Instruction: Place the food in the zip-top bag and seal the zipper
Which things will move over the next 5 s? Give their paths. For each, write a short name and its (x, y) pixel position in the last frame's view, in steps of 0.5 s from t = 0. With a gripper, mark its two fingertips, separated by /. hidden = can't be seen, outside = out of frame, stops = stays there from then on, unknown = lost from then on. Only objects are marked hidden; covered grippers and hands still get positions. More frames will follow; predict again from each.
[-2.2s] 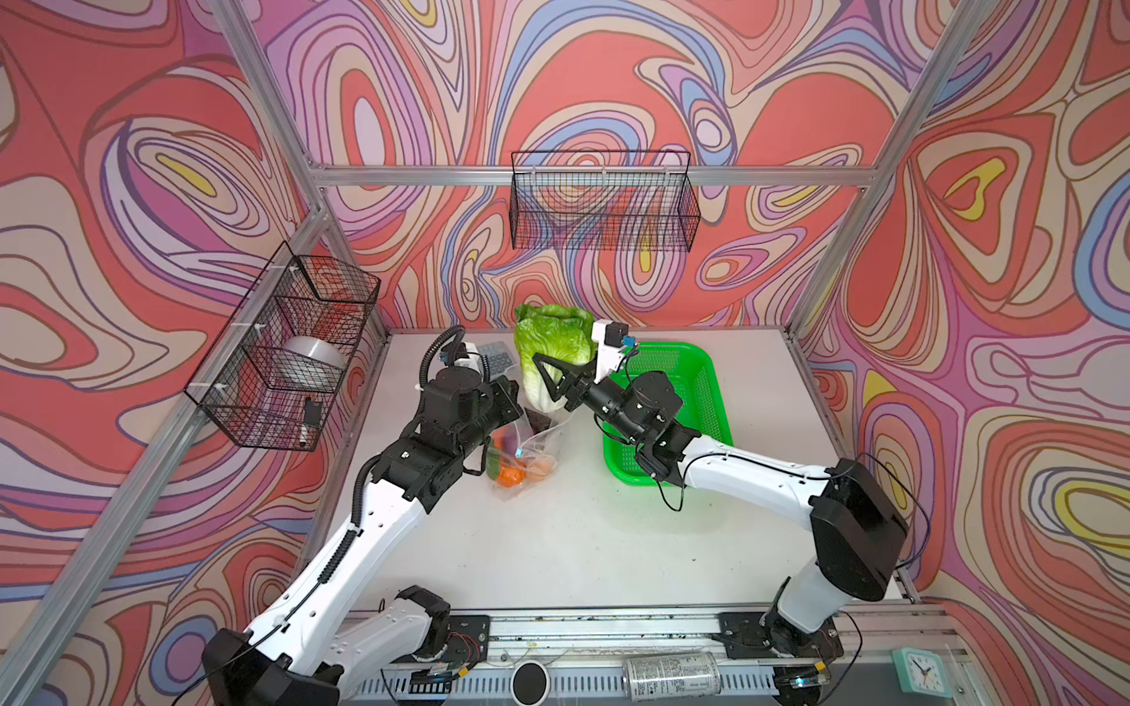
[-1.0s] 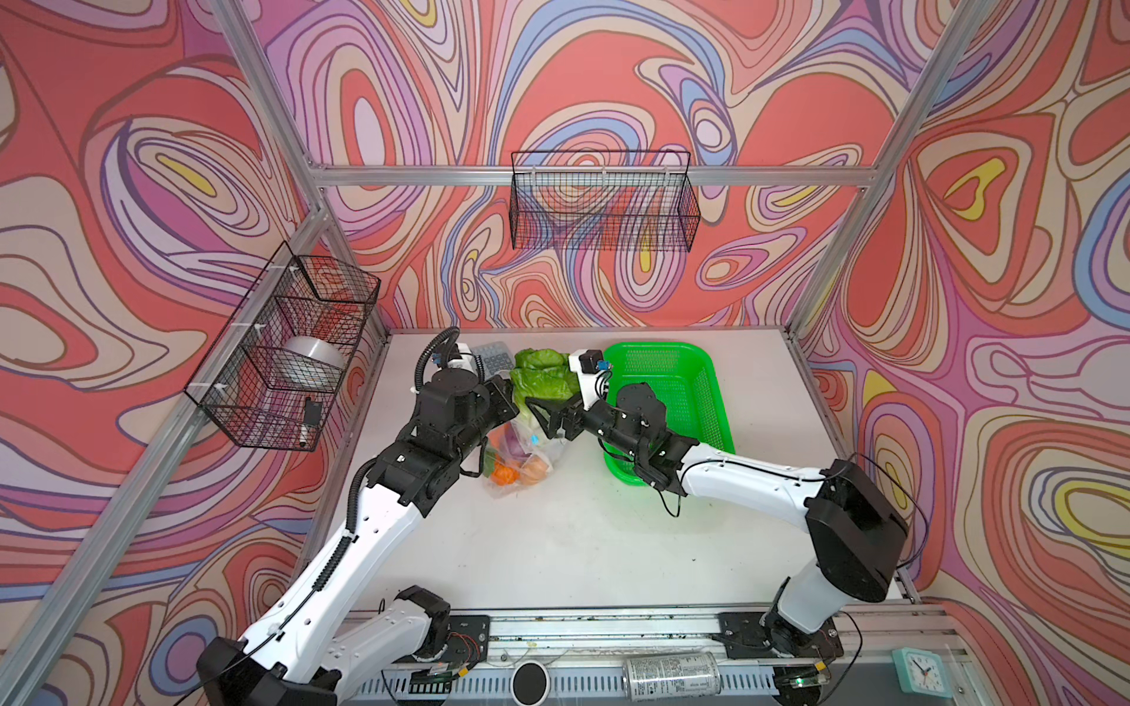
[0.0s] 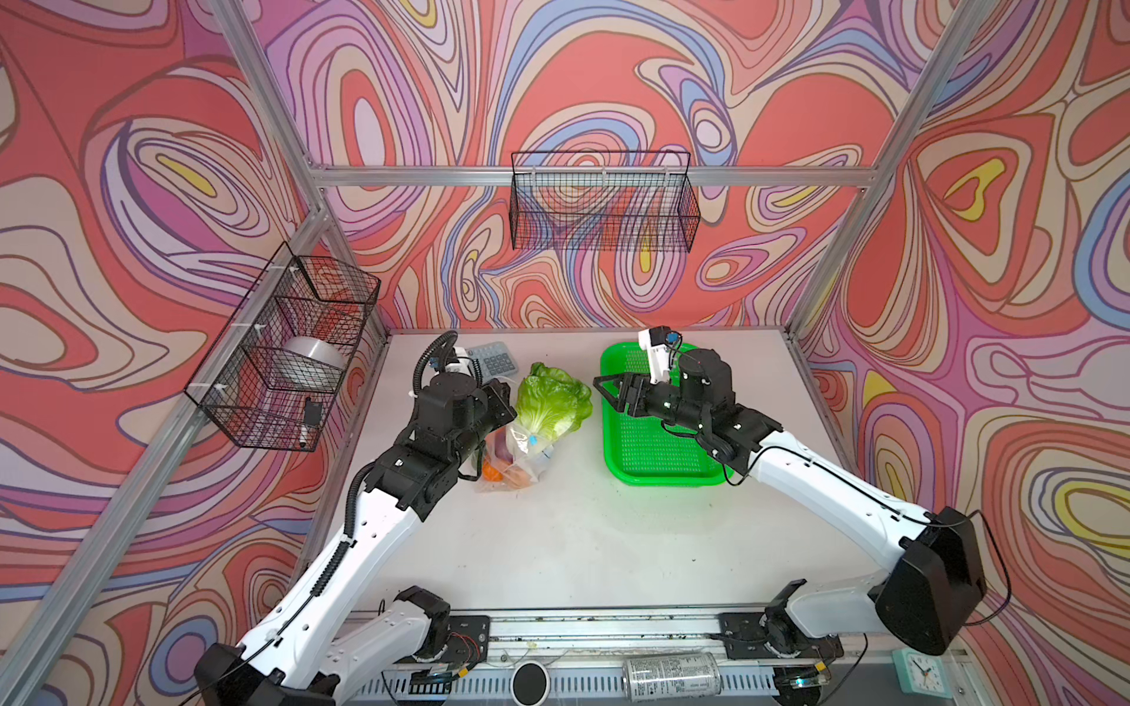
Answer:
green and white cabbage: (549, 408) (546, 409) (532, 408) (530, 414) (531, 413) (530, 407) (525, 411) (529, 410) (535, 402) (545, 411) (556, 419)
clear zip-top bag with vegetables: (519, 448) (517, 448) (511, 445) (505, 443) (505, 443) (503, 441) (500, 443) (501, 444) (505, 448) (525, 440) (545, 432)
robot's right gripper: (594, 381)/(612, 382) (565, 417)/(580, 418) (540, 419)/(553, 421) (536, 432)/(548, 434) (535, 441)/(546, 445) (527, 429)/(532, 434) (518, 437)/(519, 438) (527, 434)/(527, 434) (558, 407)/(559, 407) (578, 380)/(578, 380) (575, 387)/(576, 387)

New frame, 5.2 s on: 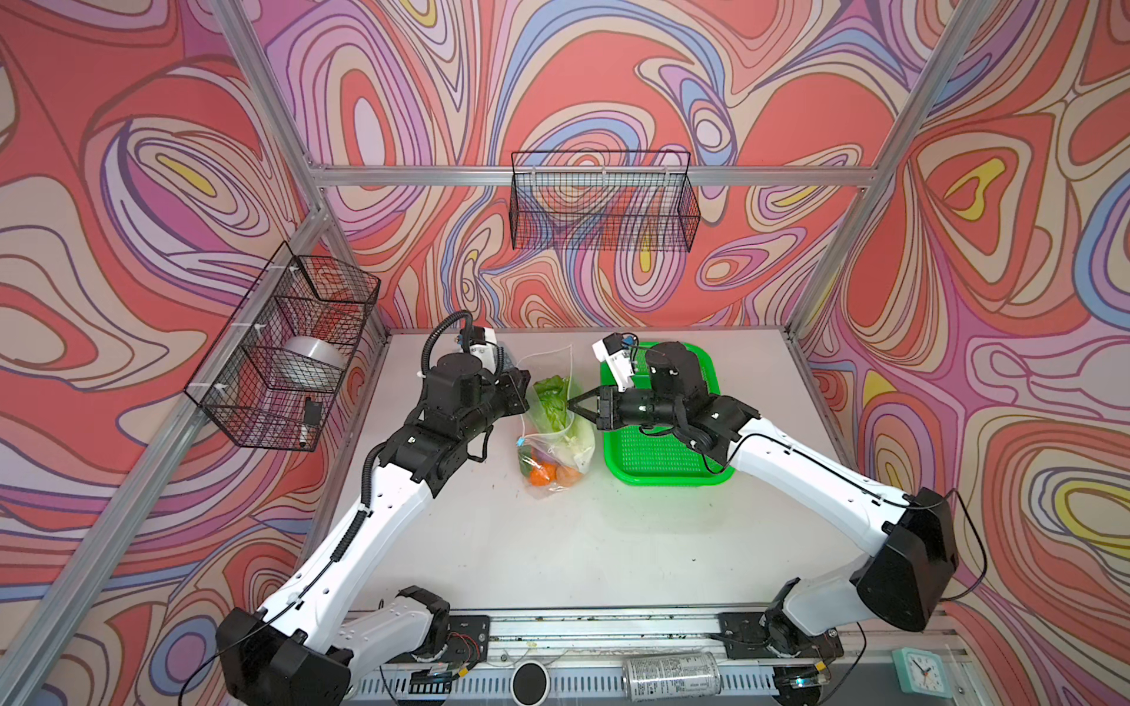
green and white cabbage: (560, 422) (566, 421) (570, 423) (570, 425) (570, 425) (573, 423) (577, 420) (576, 432) stops
robot's left gripper: (528, 374)/(528, 374) (555, 369)/(555, 369) (558, 375)/(558, 375) (559, 377)/(560, 377) (561, 379)/(561, 379) (537, 375)/(569, 370) (516, 359)/(536, 365) (539, 383)/(547, 389) (546, 370)/(555, 378) (562, 379)/(566, 384) (563, 383)/(563, 383)
robot's right gripper: (568, 404)/(569, 404) (564, 413)/(577, 406) (576, 418)/(591, 394) (551, 461)/(557, 433) (550, 444)/(553, 434) (547, 430)/(547, 429) (571, 384)/(571, 384) stops

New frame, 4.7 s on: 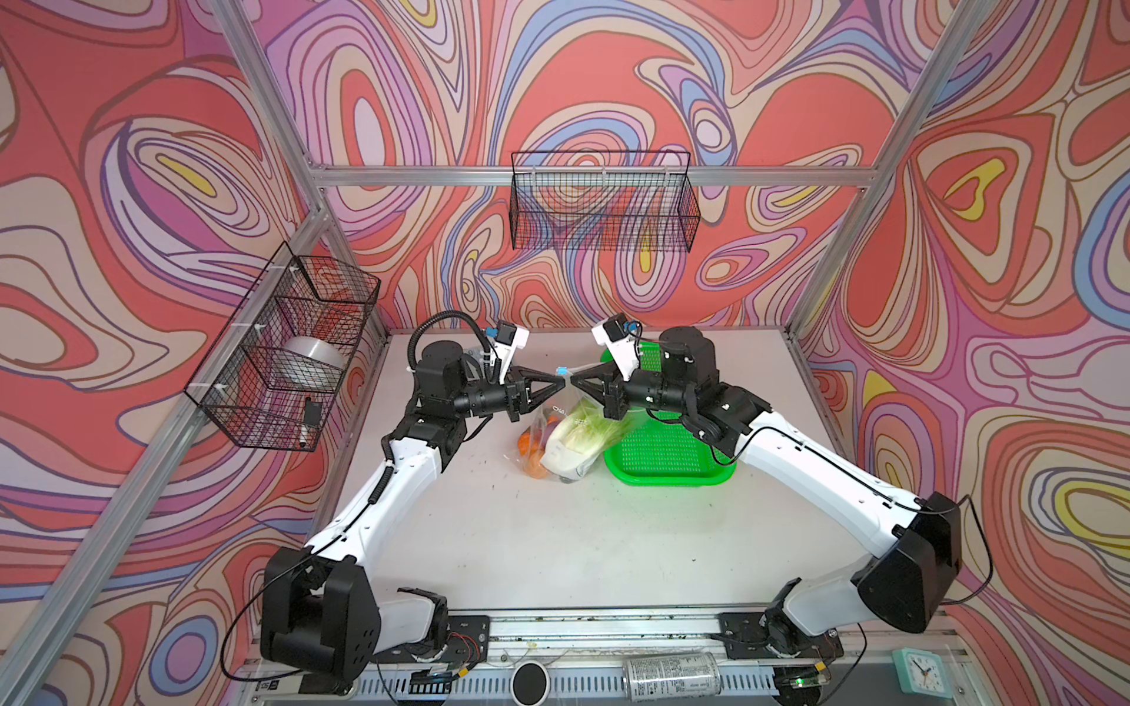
robot's left gripper: (564, 383)/(565, 384) (561, 384)/(562, 384) (560, 384)/(560, 384) (560, 387)/(560, 387) (560, 387)/(561, 387) (560, 386)/(560, 387) (559, 384)/(559, 384) (560, 386)/(560, 386) (559, 387)/(559, 387) (556, 386)/(556, 386) (538, 378)/(539, 378)
robot's right gripper: (572, 379)/(572, 378) (571, 383)/(579, 372) (570, 370)/(574, 352) (563, 382)/(564, 364) (559, 379)/(559, 366) (559, 378)/(559, 375) (559, 379)/(559, 377) (564, 379)/(564, 377) (569, 383)/(570, 380) (577, 388)/(578, 385) (586, 396)/(587, 394)

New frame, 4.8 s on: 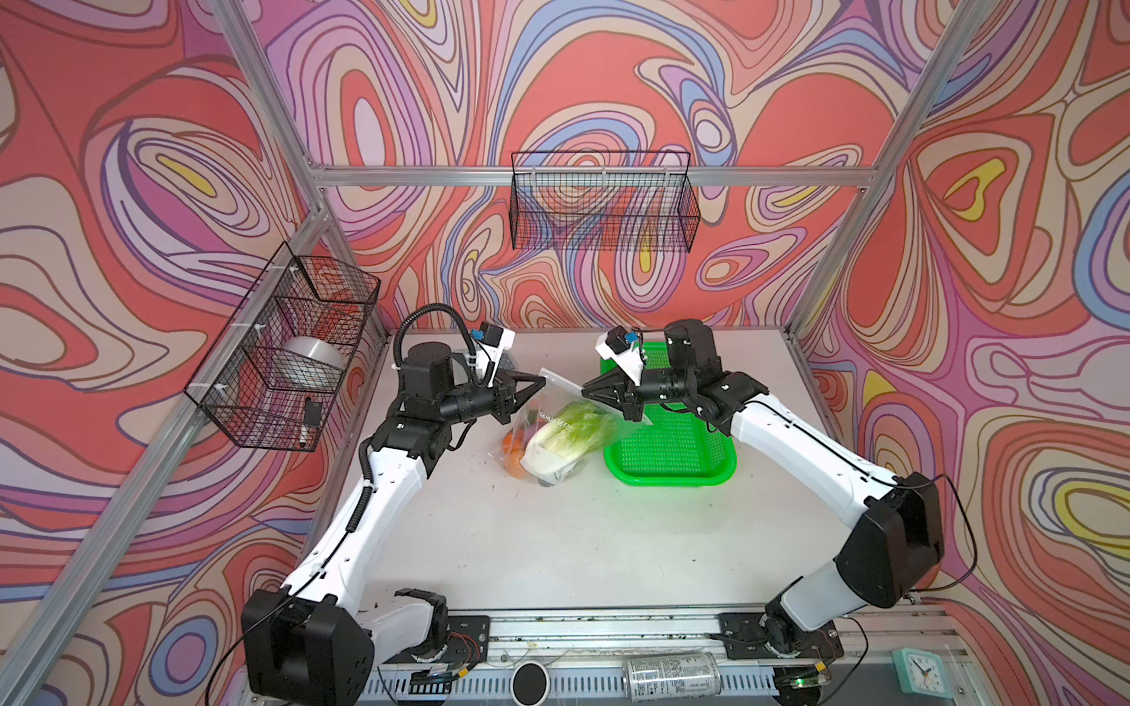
green and white cabbage: (567, 441) (559, 439) (552, 440) (549, 441) (550, 441) (550, 442) (540, 433) (526, 424) (510, 446) (517, 446) (524, 432)
clear zip-top bag with vegetables: (561, 432) (556, 432) (553, 431) (551, 431) (552, 431) (552, 431) (542, 423) (525, 414) (510, 435) (515, 440) (518, 430)
robot's left gripper: (543, 380)/(543, 380) (531, 380)/(532, 380) (513, 375)/(514, 375) (505, 374)/(505, 375) (505, 375)/(506, 375) (505, 375)/(505, 375) (503, 375)/(503, 375) (469, 355)/(470, 355) (457, 381)/(458, 381) (460, 388)/(460, 388) (434, 386)/(476, 375)
robot's right gripper: (584, 392)/(585, 390) (594, 407)/(595, 405) (606, 419)/(608, 417) (620, 429)/(621, 427) (627, 430)/(629, 428) (626, 431)/(628, 429) (625, 425)/(627, 424) (599, 393)/(601, 391) (581, 425)/(583, 423) (564, 400)/(566, 398) (578, 379)/(580, 378)

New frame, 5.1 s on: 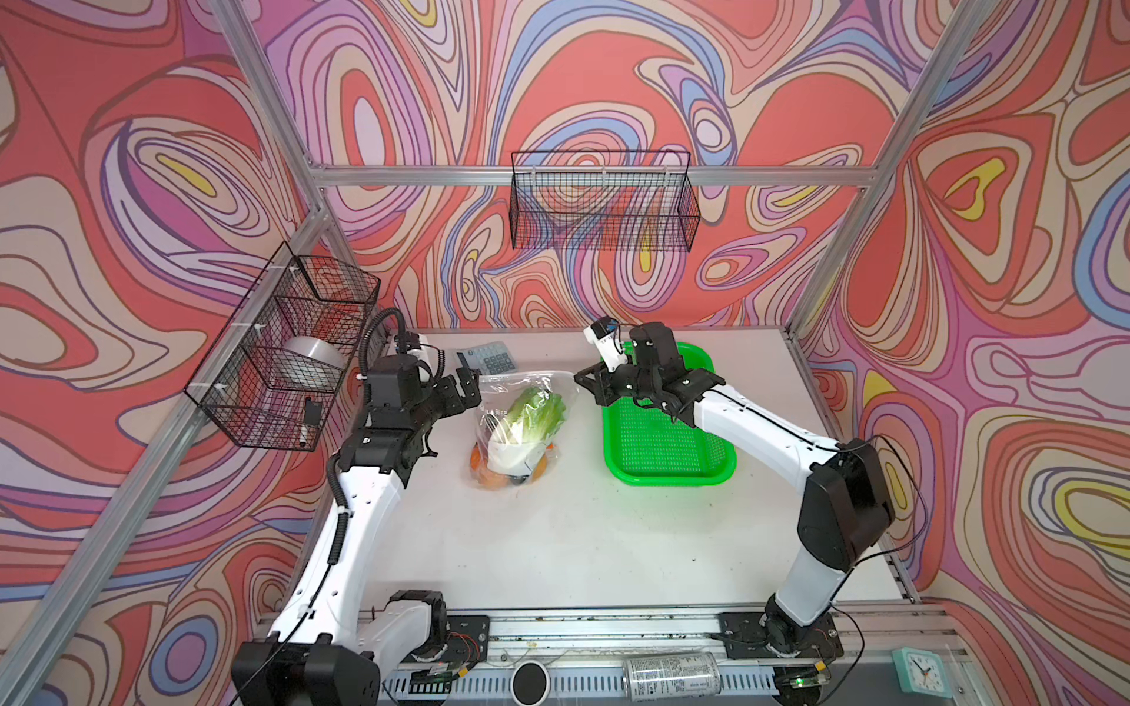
green and white cabbage: (524, 431) (524, 438) (524, 441) (525, 443) (523, 449) (519, 456) (517, 491) (517, 514) (508, 474) (498, 454) (494, 452)
clear zip-top bag with vegetables: (519, 429) (519, 435) (519, 438) (519, 439) (520, 444) (520, 452) (516, 493) (509, 527) (499, 491) (492, 473) (491, 471)
robot's left gripper: (432, 385)/(476, 373) (416, 380)/(463, 367) (430, 377)/(474, 366) (414, 391)/(457, 376) (409, 393)/(451, 377) (402, 398)/(445, 381) (399, 401)/(442, 383) (395, 401)/(439, 383) (396, 402)/(440, 384) (397, 401)/(441, 384) (393, 419)/(438, 404)
robot's right gripper: (576, 378)/(578, 377) (582, 393)/(594, 382) (562, 373)/(574, 345) (530, 390)/(534, 371) (520, 402)/(522, 391) (517, 407)/(517, 406) (505, 429)/(505, 428) (497, 462)/(497, 462) (504, 409)/(504, 409) (510, 388)/(521, 378) (646, 345)/(676, 340)

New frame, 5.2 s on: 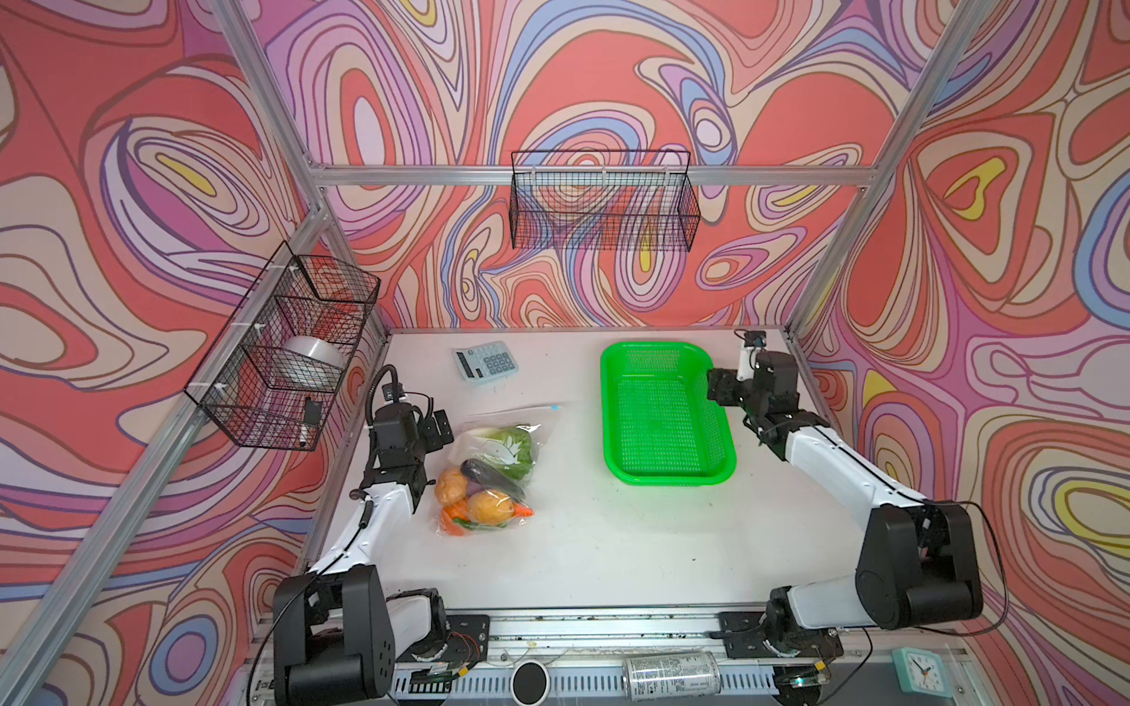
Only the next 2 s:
robot's left gripper: (394, 427)/(439, 415) (404, 443)/(447, 434) (414, 432)/(458, 426) (427, 423)/(471, 418) unknown
robot's right gripper: (707, 372)/(741, 374) (729, 419)/(761, 424) (724, 409)/(764, 415) (723, 406)/(763, 413) unknown

